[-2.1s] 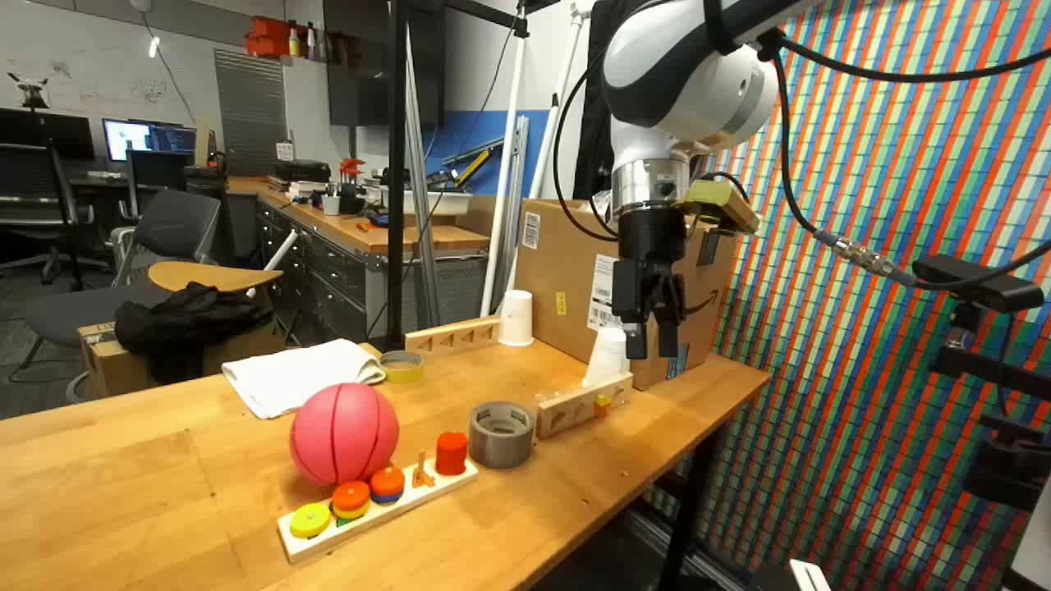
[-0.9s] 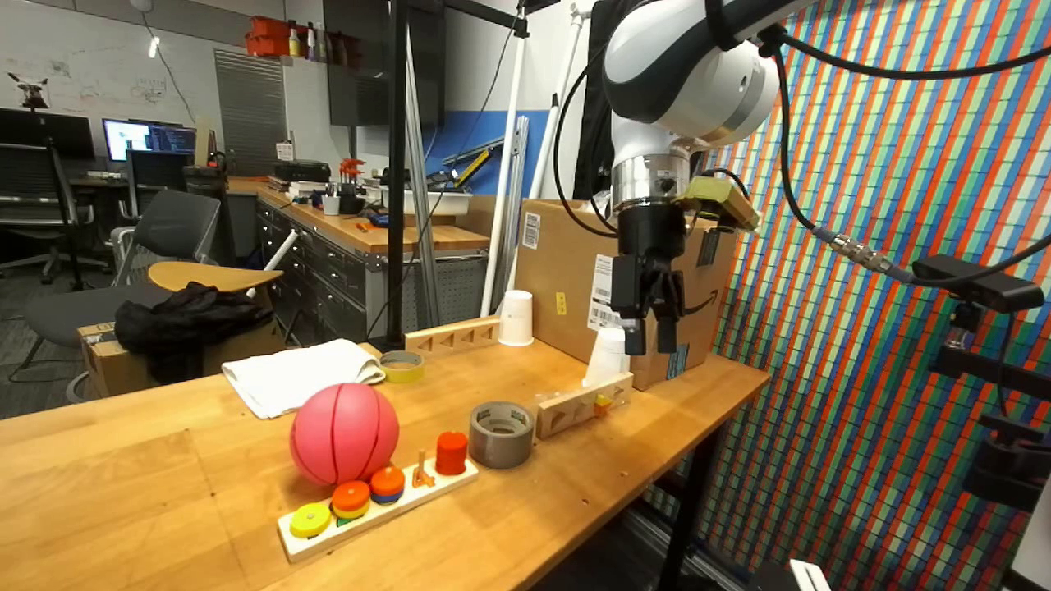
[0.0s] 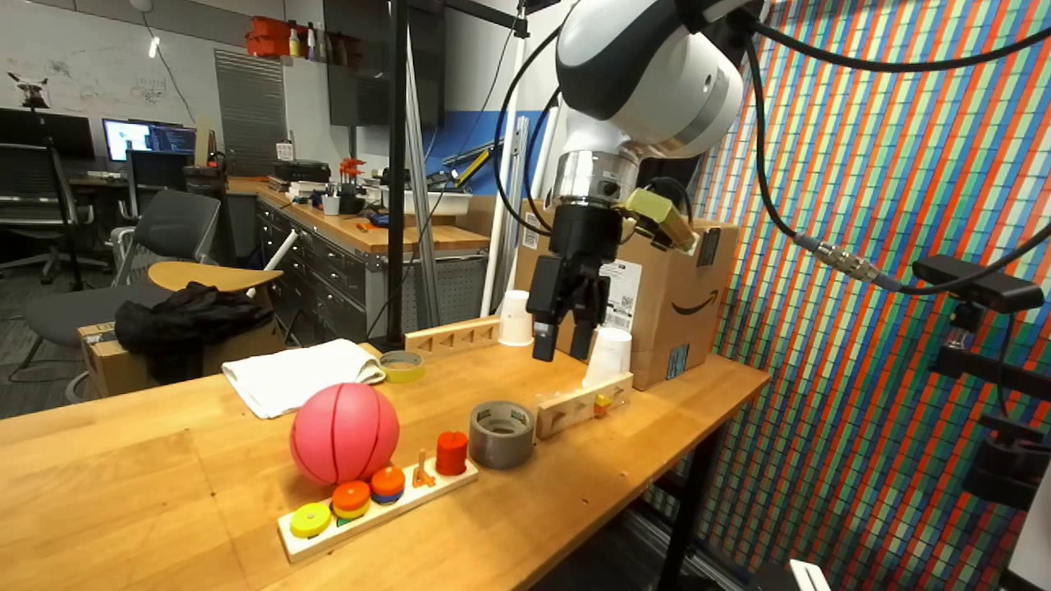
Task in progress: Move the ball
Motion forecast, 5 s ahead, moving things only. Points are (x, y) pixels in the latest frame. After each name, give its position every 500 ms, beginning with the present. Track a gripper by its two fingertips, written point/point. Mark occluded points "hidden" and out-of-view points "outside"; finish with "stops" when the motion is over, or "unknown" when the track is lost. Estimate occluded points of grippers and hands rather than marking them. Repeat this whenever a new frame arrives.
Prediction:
pink basketball: (345, 435) (345, 435) (345, 435) (345, 435) (345, 435) (345, 435) (348, 433) (386, 415) (446, 387) (492, 376) (538, 377)
gripper: (579, 358)/(546, 362) (482, 366)/(436, 370) (399, 383)/(344, 411) (314, 422)/(244, 482) (237, 444)/(151, 515) (192, 447)/(101, 508) (255, 444)/(191, 493) (377, 332)/(339, 361) (467, 256)/(433, 277) (448, 364)/(410, 398) (458, 390)/(418, 429)

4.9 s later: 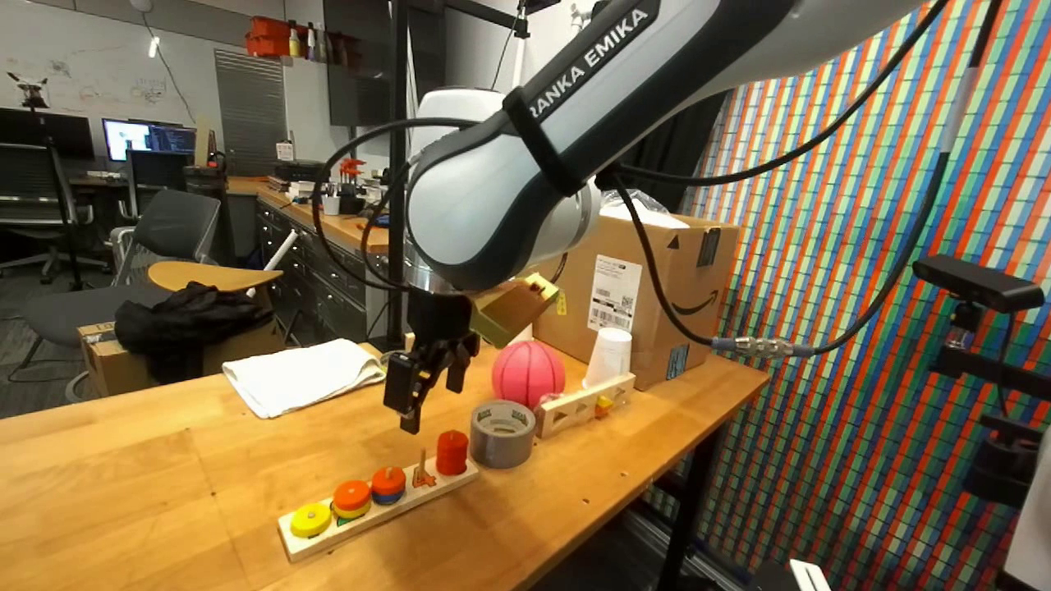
pink basketball: (527, 376) (563, 379) (555, 381) (554, 385) (553, 388) (547, 377) (542, 366) (548, 364) (568, 382) (558, 380) (557, 383)
wooden peg board: (586, 404) (604, 424) stops
gripper: (452, 390)/(412, 429) (488, 382)/(451, 418) (513, 371)/(476, 404) (544, 366)/(507, 398) (552, 372)/(516, 406) (546, 382)/(510, 416) (532, 329)/(501, 358) (530, 285)/(504, 316) (571, 330)/(543, 367) (631, 294)/(599, 336) (635, 349)/(603, 394)

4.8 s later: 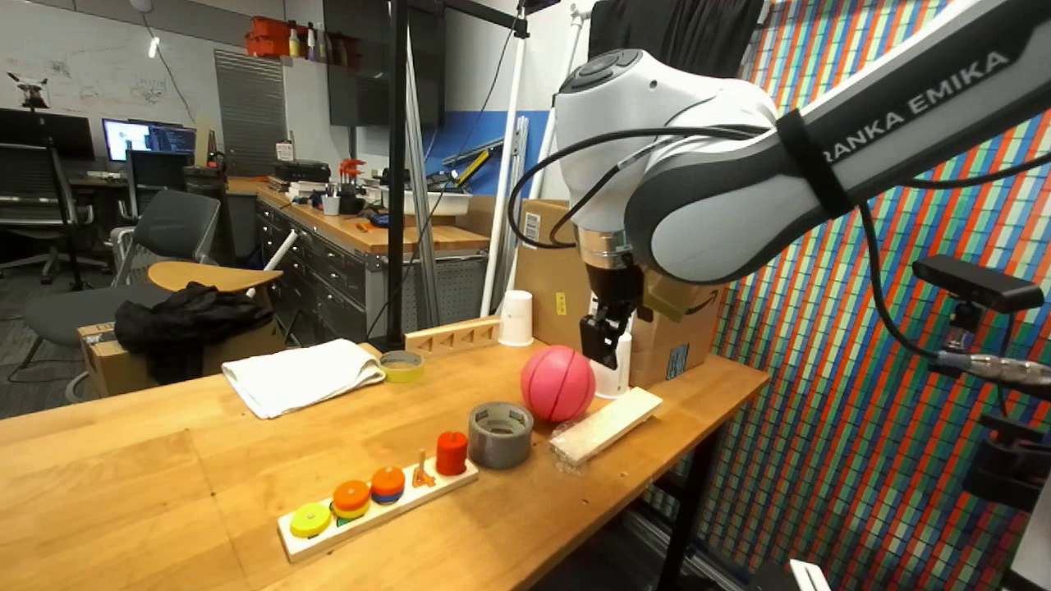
gripper: (643, 317)/(610, 362) (618, 384)/(585, 429) (587, 416)/(554, 459) (564, 411)/(533, 450) (524, 345)/(495, 379) (505, 281)/(477, 316) (539, 324)/(512, 362) (572, 318)/(543, 357) (590, 338)/(561, 381) (599, 360)/(571, 405) (585, 386)/(558, 433)

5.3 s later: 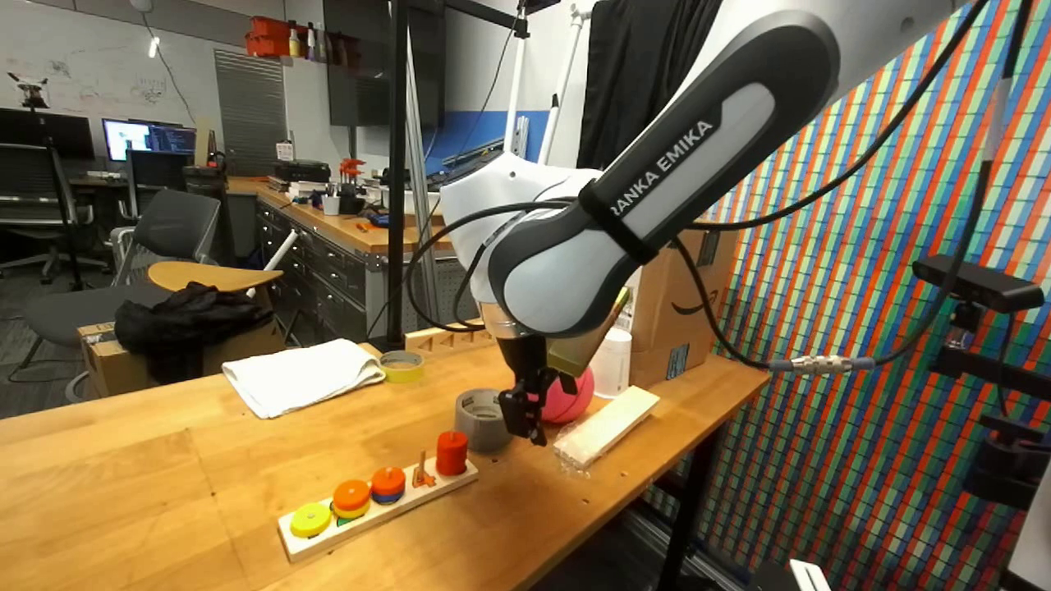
pink basketball: (557, 386) (558, 383) (555, 364) (549, 373) (558, 397) (567, 404) (549, 403) (525, 391) (522, 378) (518, 375) (514, 386)
grey duct tape roll: (486, 419) (486, 419) (486, 419) (486, 419) (486, 419) (486, 419) (473, 418) (449, 417) stops
gripper: (569, 393)/(541, 440) (551, 394)/(524, 440) (545, 307)/(517, 344) (565, 309)/(534, 342) (594, 378)/(559, 410) (604, 397)/(567, 428) (596, 399)/(560, 430) (522, 340)/(480, 365) (513, 325)/(470, 346) (531, 354)/(490, 379) (530, 409)/(487, 439)

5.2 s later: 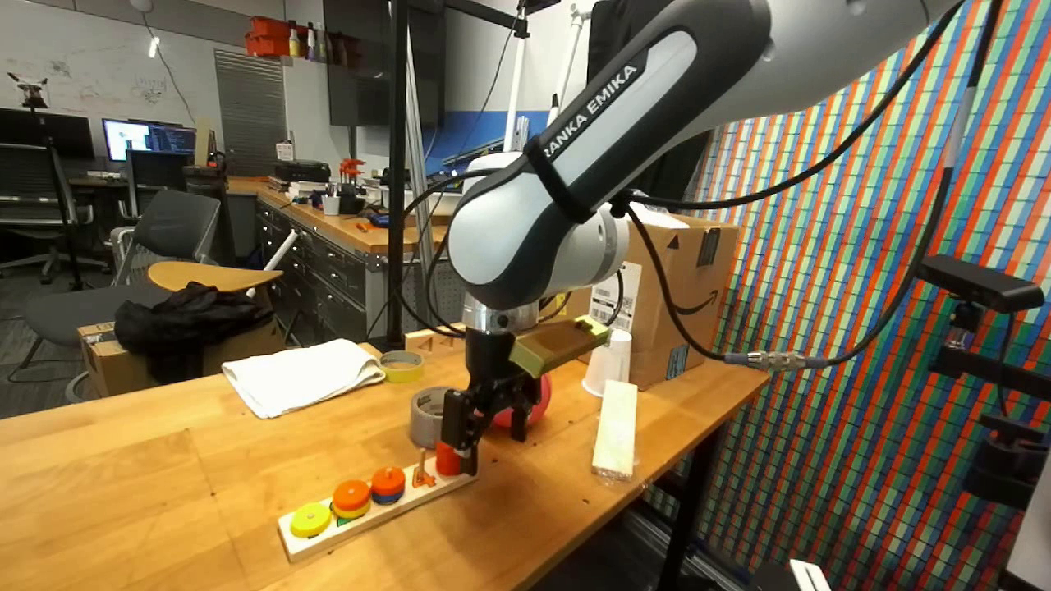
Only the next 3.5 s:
pink basketball: (512, 391) (515, 386) (519, 379) (514, 385) (534, 366) (551, 351) (546, 339) (532, 329)
gripper: (518, 438)/(473, 470) (507, 467)/(462, 503) (491, 442)/(450, 475) (481, 409)/(444, 437) (506, 353)/(475, 375) (567, 260)/(536, 280) (571, 299)/(539, 327) (555, 336)/(524, 369)

